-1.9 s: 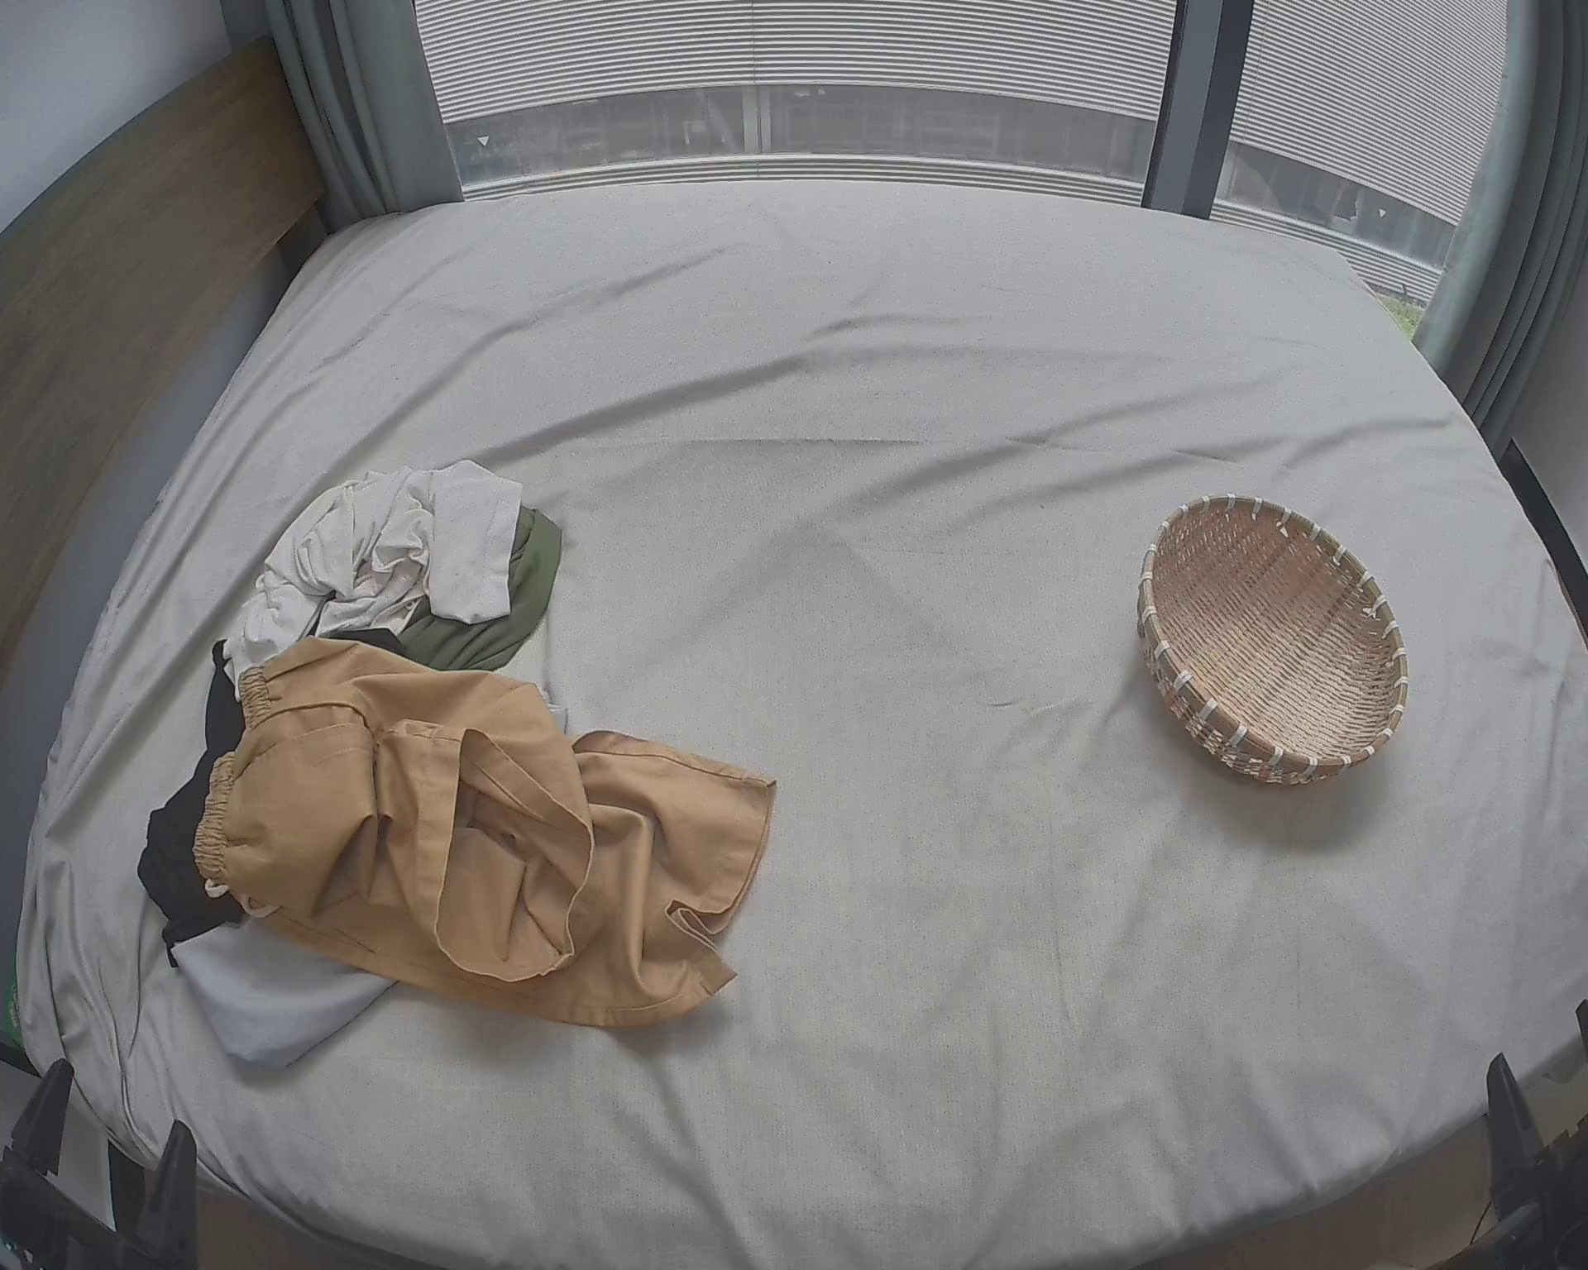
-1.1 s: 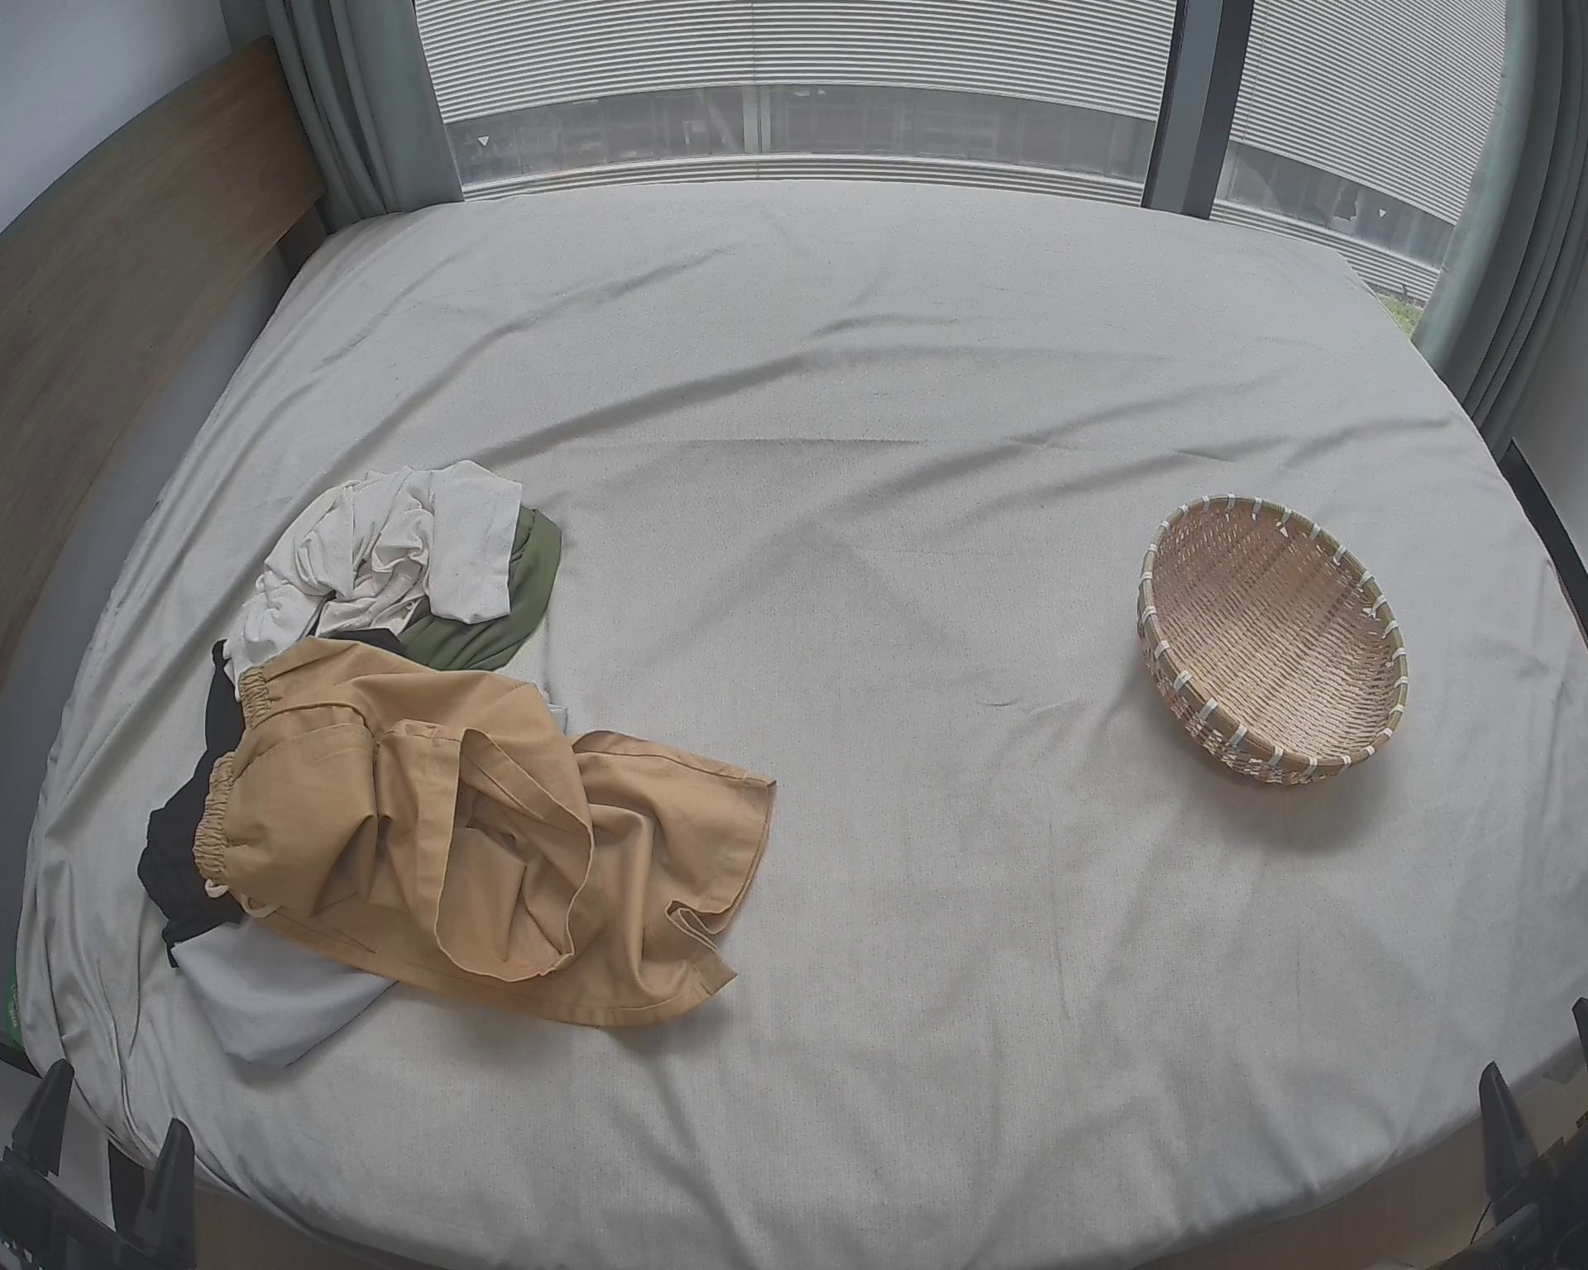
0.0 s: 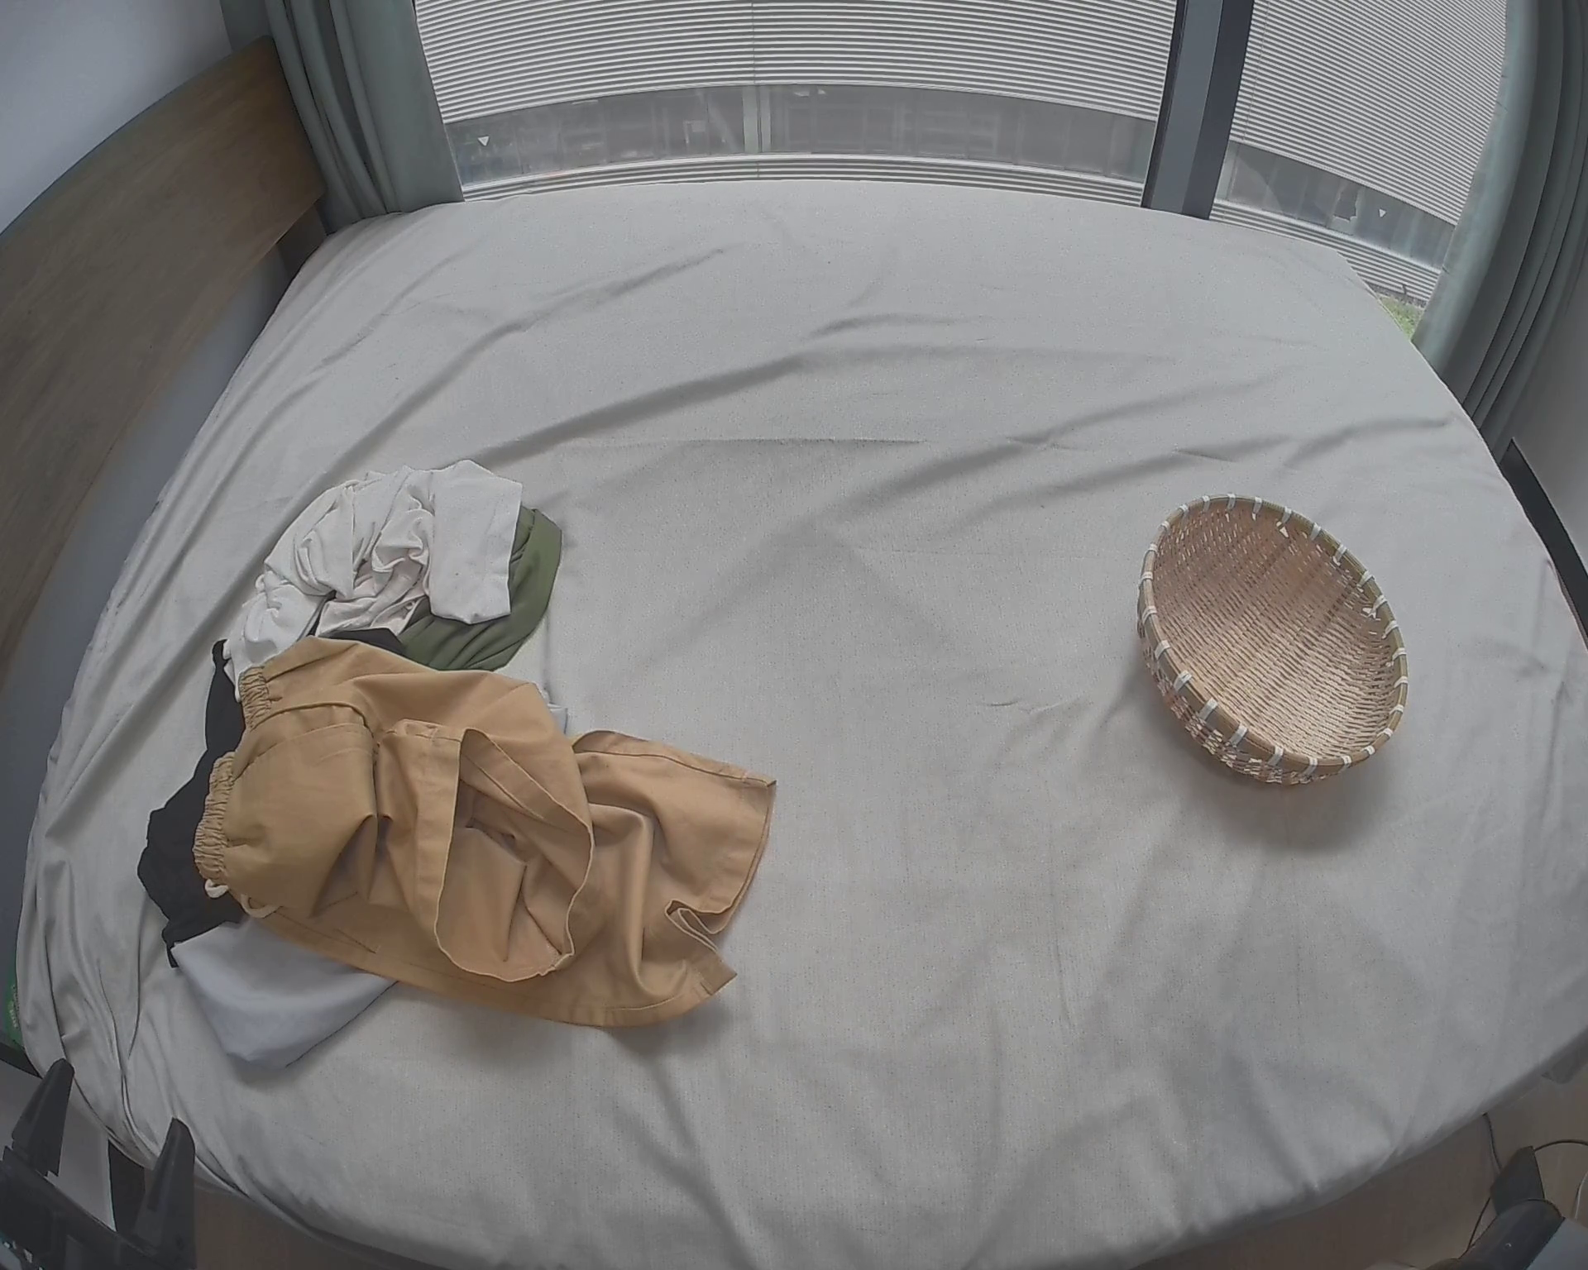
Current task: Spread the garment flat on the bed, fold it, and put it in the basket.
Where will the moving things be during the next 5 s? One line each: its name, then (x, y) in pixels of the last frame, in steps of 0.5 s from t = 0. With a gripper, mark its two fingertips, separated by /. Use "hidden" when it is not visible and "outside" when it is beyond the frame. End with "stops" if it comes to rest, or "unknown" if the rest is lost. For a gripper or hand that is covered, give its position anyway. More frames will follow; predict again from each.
tan drawstring shorts: (471, 836) (471, 836) (471, 836) (471, 836) (471, 836) (471, 836) (477, 837) (503, 844) (570, 859) (702, 884) (769, 894)
robot's right gripper: outside (1251, 740)/(1315, 742) (954, 792)/(1057, 809) (786, 845)/(899, 865) (711, 887)/(818, 904) (657, 890)/(761, 907) (647, 895)/(702, 904) (740, 922)/(746, 923) (893, 919)/(899, 920) (1049, 905)/(1054, 906) (1115, 923)/(1120, 923)

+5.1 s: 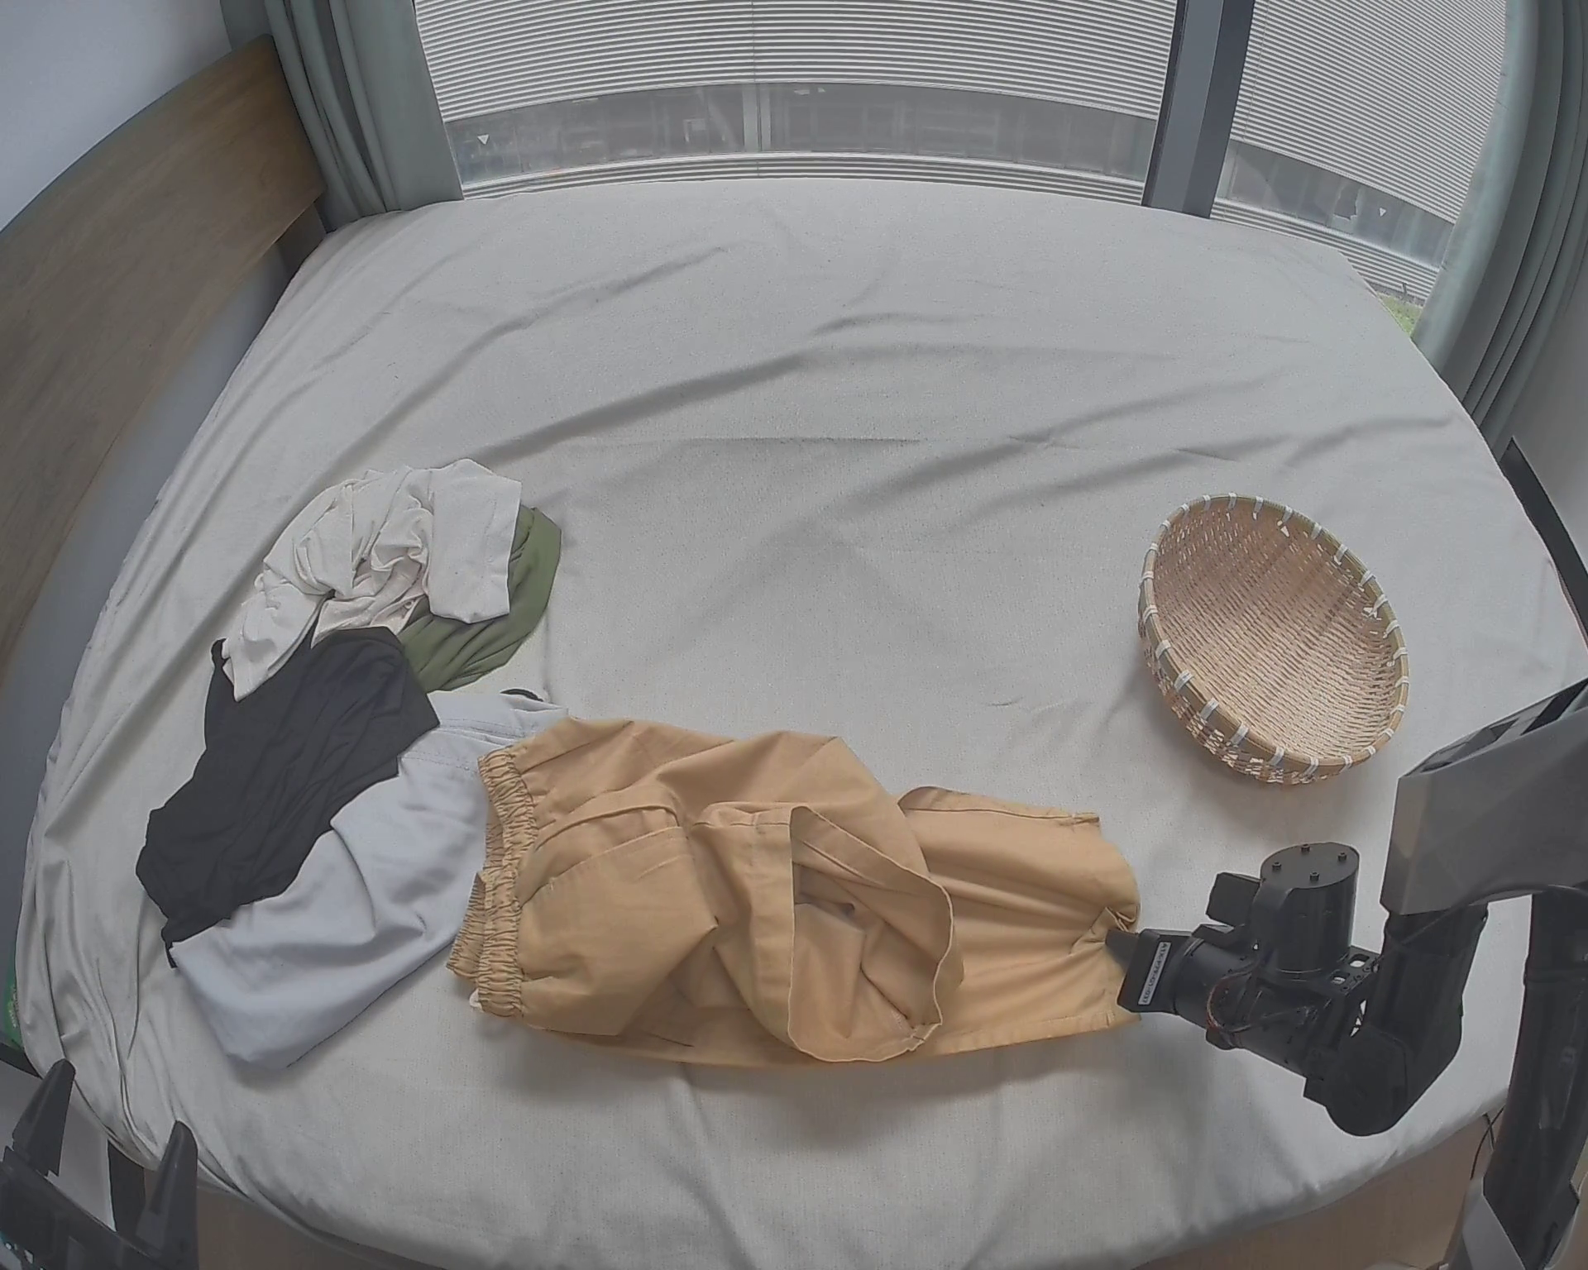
robot's right gripper: (1120, 928)/(1125, 928) (1139, 935)/(1144, 935) (1117, 854)/(1207, 862) (992, 763)/(1081, 769) (808, 824)/(903, 826) (726, 827)/(833, 832) (687, 809)/(797, 819) (707, 820)/(753, 826) (785, 843)/(789, 844) (779, 814)/(800, 817) (702, 786)/(810, 806)

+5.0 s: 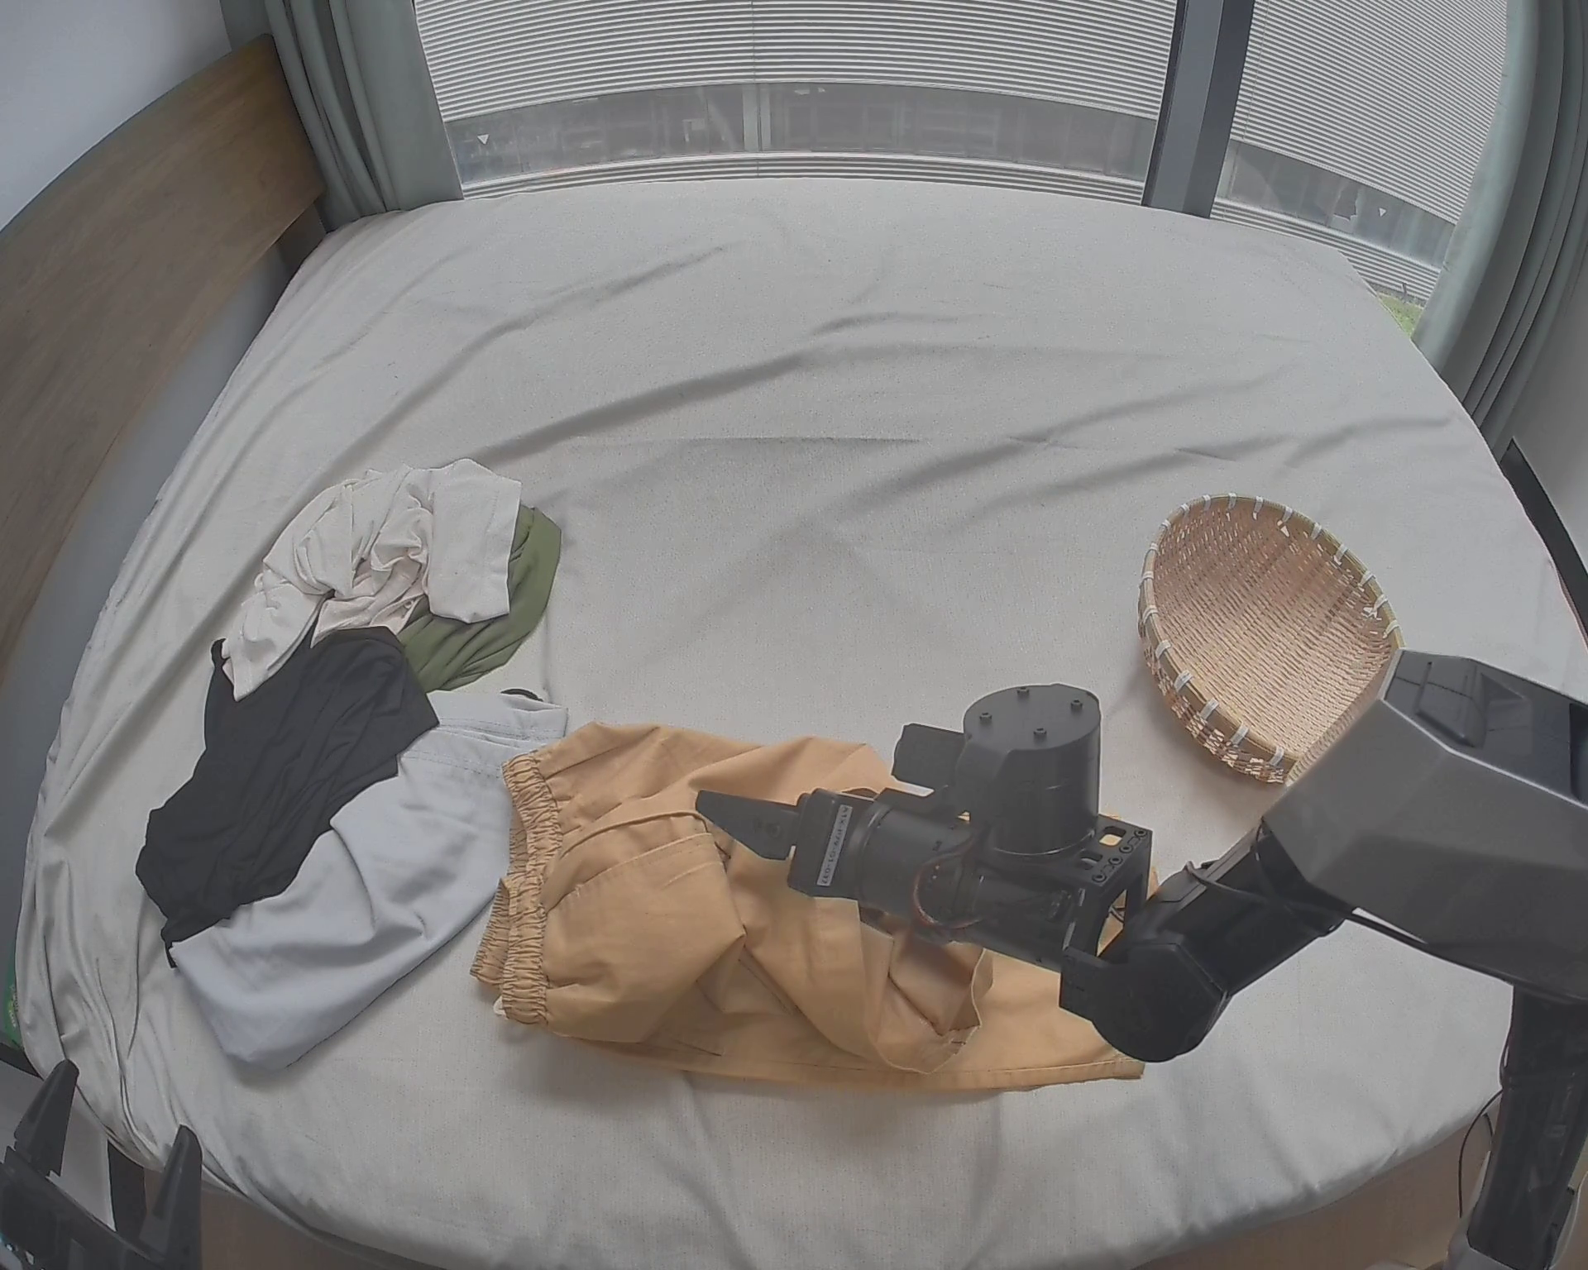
robot's left gripper: (73, 1062)/(185, 1129) (73, 1063)/(185, 1128) (76, 1062)/(191, 1134) (14, 948)/(84, 1034) (196, 851)/(242, 862) (351, 854)/(436, 832) (421, 896)/(507, 870) (481, 915)/(565, 885) (531, 933)/(614, 904) (580, 886)/(656, 839) (600, 858)/(674, 813)
robot's right gripper: (702, 786)/(810, 806) (746, 799)/(761, 802) (814, 788)/(819, 790) (934, 780)/(939, 781) (1064, 771)/(1068, 773) (1107, 752)/(1110, 754) (1089, 762)/(1093, 764) (1081, 762)/(1084, 764) stops

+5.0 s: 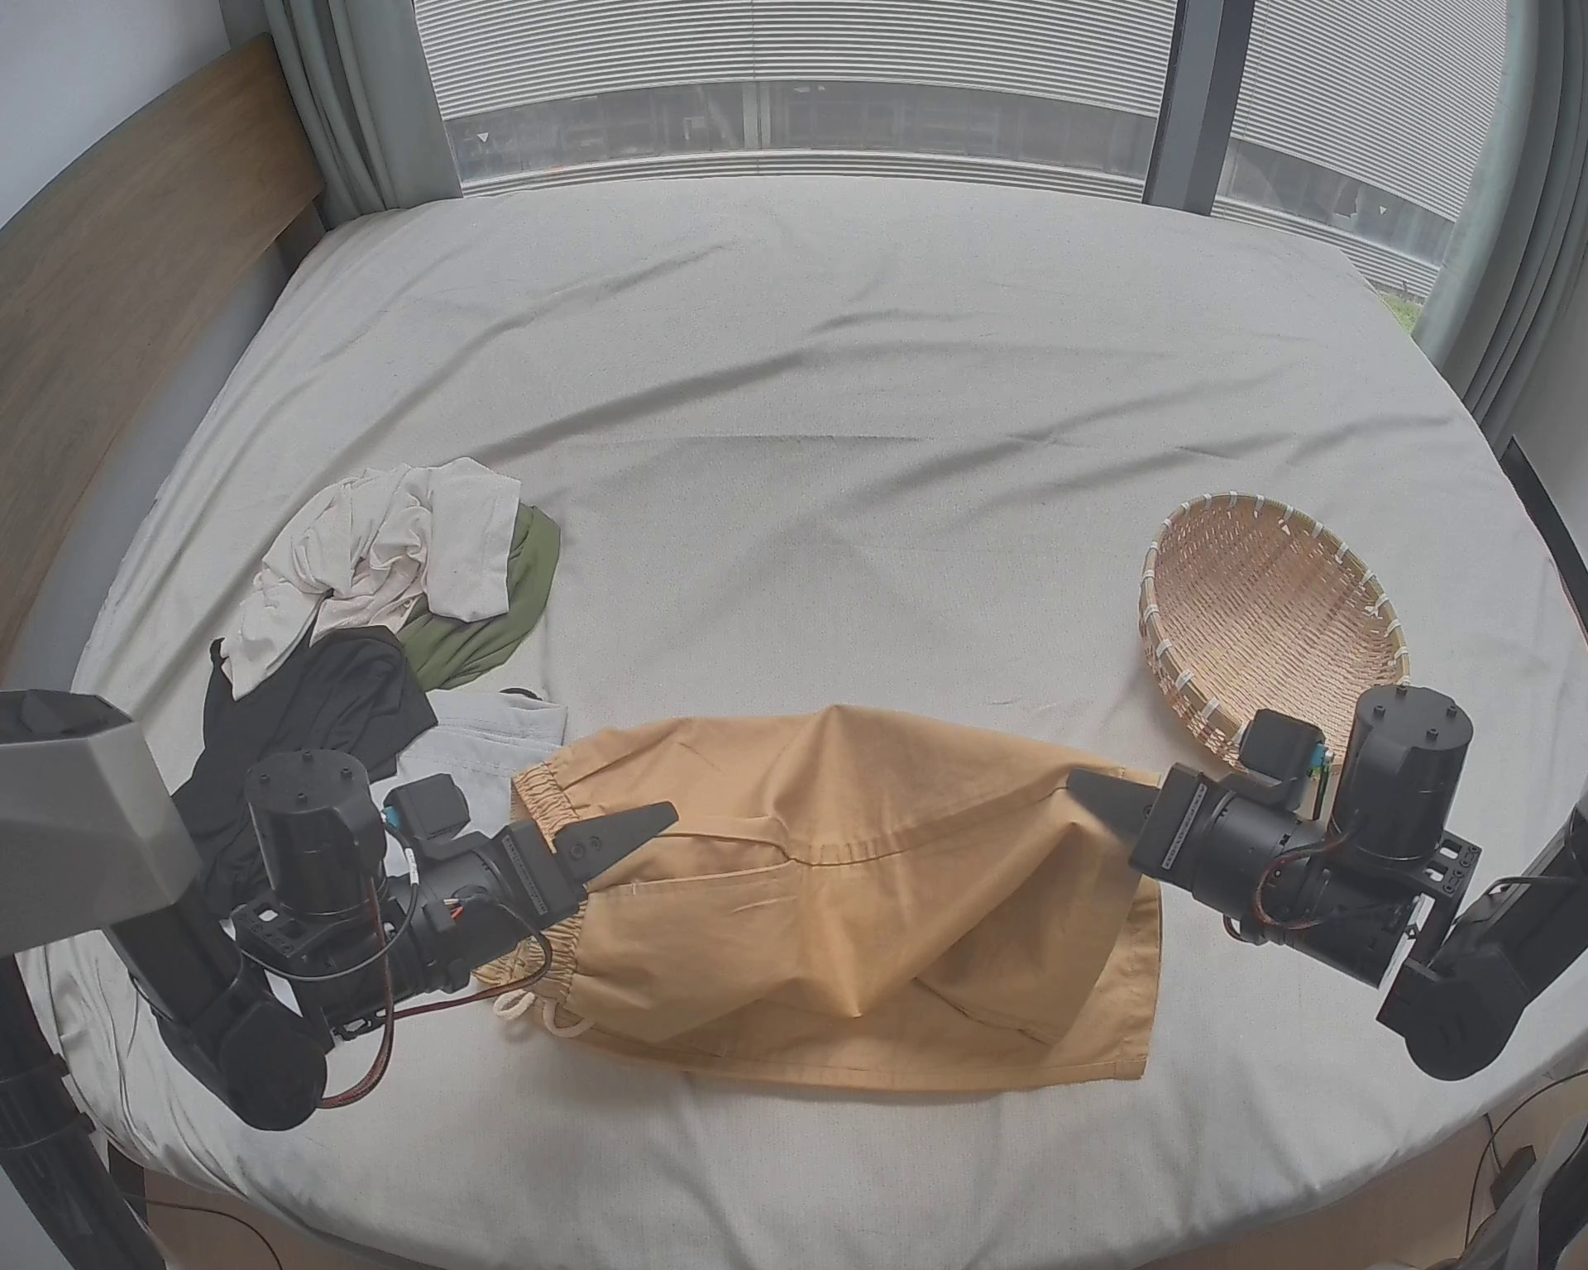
tan drawstring shorts: (826, 898) (826, 898) (826, 895) (826, 898) (829, 895) (826, 864) (823, 833) (821, 810) (821, 793) (822, 783) (824, 776)
robot's left gripper: (600, 858)/(674, 813) (637, 858)/(674, 838) (632, 817)/(645, 809) (638, 863)/(717, 838) (671, 852)/(676, 851) (561, 687)/(565, 685) (497, 642)/(500, 640) (460, 630)/(463, 627) (452, 610)/(455, 607) (473, 558)/(476, 555) (501, 538)/(504, 535)
robot's right gripper: (1077, 767)/(1081, 769) (1077, 771)/(1081, 773) (1079, 762)/(1083, 764) (1079, 757)/(1083, 759) (1078, 752)/(1082, 754) (1103, 664)/(1106, 667) (1161, 604)/(1164, 607) (1191, 576)/(1194, 579) (1198, 533)/(1200, 536) (1172, 488)/(1174, 492) (1135, 475)/(1138, 478)

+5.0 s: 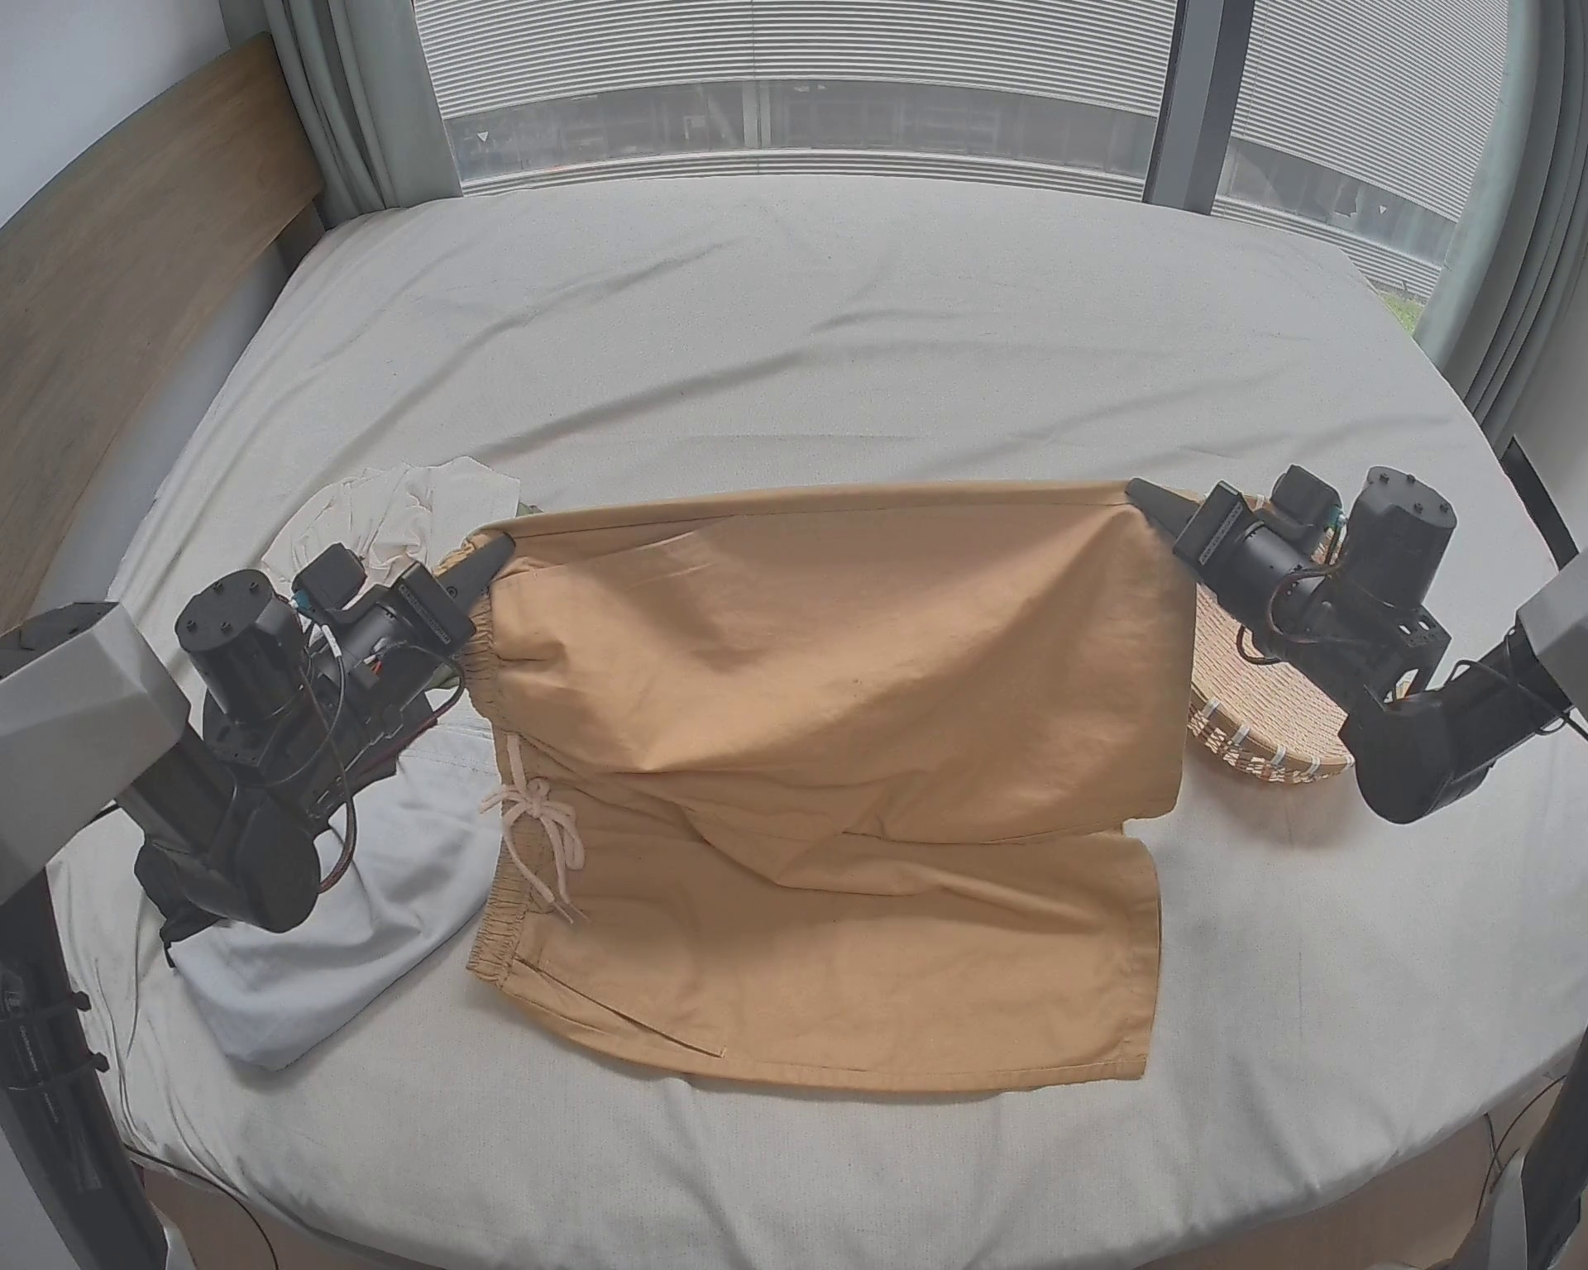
tan drawstring shorts: (824, 776) (823, 772) (809, 807) stops
robot's left gripper: (501, 538)/(504, 535) (531, 511)/(536, 507) (505, 562)/(563, 508) (461, 640)/(533, 585) (468, 746)/(543, 701) (498, 820)/(573, 791) (502, 831)/(577, 803) (505, 844)/(581, 816) stops
robot's right gripper: (1135, 475)/(1138, 478) (1103, 448)/(1107, 452) (1078, 453)/(1134, 508) (1098, 577)/(1159, 626) (1109, 702)/(1173, 746) (1102, 789)/(1162, 843) (1080, 789)/(1132, 860) (1063, 736)/(1106, 823) (1068, 725)/(1110, 815) (1086, 747)/(1127, 831) (1097, 791)/(1102, 801)

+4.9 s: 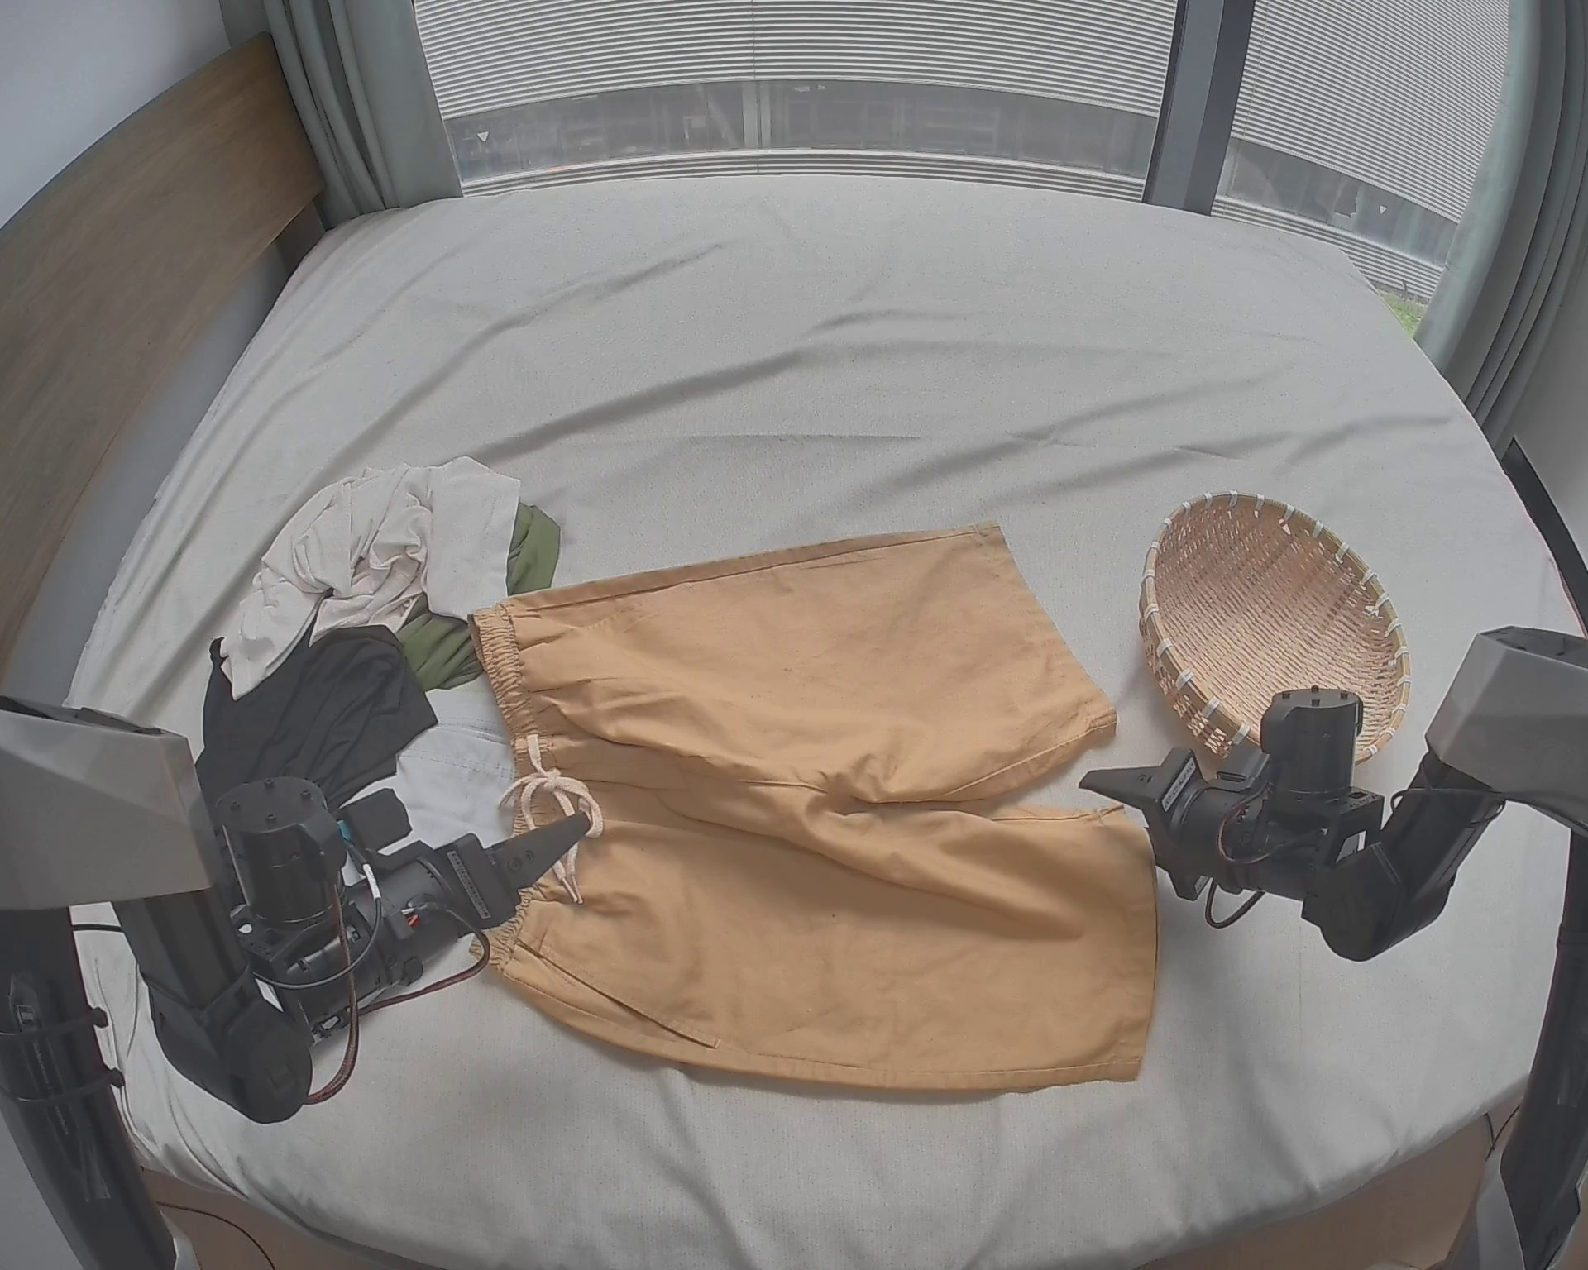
tan drawstring shorts: (809, 811) (814, 805) (816, 802) (814, 804) (814, 804) (814, 804) (814, 804) (814, 804) (814, 808) (816, 826) (819, 843)
robot's left gripper: (506, 846)/(583, 819) (505, 852)/(583, 825) (493, 876)/(575, 851) (480, 913)/(563, 894) (479, 939)/(563, 921) (516, 936)/(523, 935) (517, 939)/(524, 938) (516, 937)/(522, 936) (513, 948)/(520, 946) (500, 1015)/(507, 1014) (498, 1043)/(505, 1043)
robot's right gripper: (1092, 780)/(1107, 812) (1118, 740)/(1120, 744) (1133, 715)/(1135, 718) (1116, 716)/(1163, 778) (1148, 780)/(1198, 832) (1149, 839)/(1203, 883) (1117, 964)/(1183, 991) (1103, 1014)/(1137, 1024) (1127, 1020)/(1131, 1021) (1143, 1041)/(1147, 1041) (1144, 1089)/(1148, 1089)

